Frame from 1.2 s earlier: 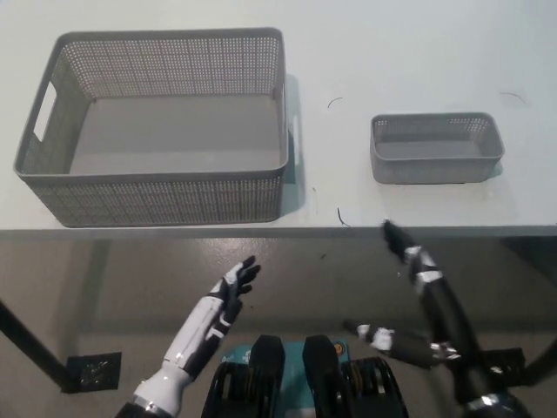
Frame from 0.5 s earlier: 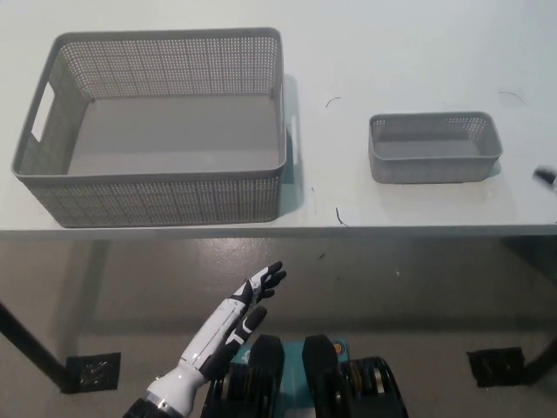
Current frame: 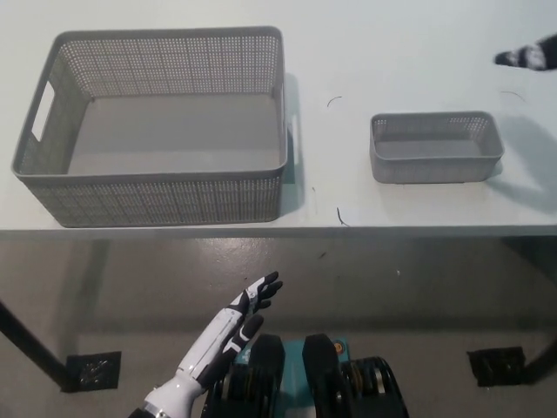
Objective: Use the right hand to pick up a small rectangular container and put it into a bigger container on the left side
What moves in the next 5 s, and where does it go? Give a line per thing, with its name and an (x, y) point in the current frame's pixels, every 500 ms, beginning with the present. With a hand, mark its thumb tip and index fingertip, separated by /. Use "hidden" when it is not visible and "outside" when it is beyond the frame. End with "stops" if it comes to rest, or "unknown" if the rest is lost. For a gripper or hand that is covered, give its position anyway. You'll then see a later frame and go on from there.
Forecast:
small gray rectangular basket: (436, 147) (436, 147) (436, 147) (436, 148) (439, 152) (440, 151) (432, 137) (409, 59) hidden hidden (132, 40)
right robot hand: (496, 59)/(522, 0) (447, 90)/(415, 6) (433, 112)/(401, 50) (425, 144)/(394, 83) (432, 176)/(405, 116) (433, 179)/(414, 119) (421, 166)/(419, 104) (391, 80)/(401, 43) outside outside (120, 51)/(116, 0)

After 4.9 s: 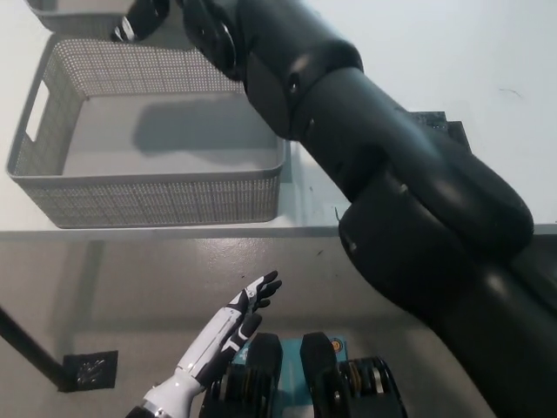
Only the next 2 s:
small gray rectangular basket: (115, 10) (179, 121) (207, 138) stops
left robot hand: (259, 315)/(276, 272) (267, 309)/(286, 265) (271, 304)/(290, 260) (267, 304)/(286, 261) (267, 308)/(285, 267)
right robot hand: (114, 37)/(117, 0) (135, 90)/(111, 0) (145, 90)/(122, 0) outside (340, 73)/(386, 0)

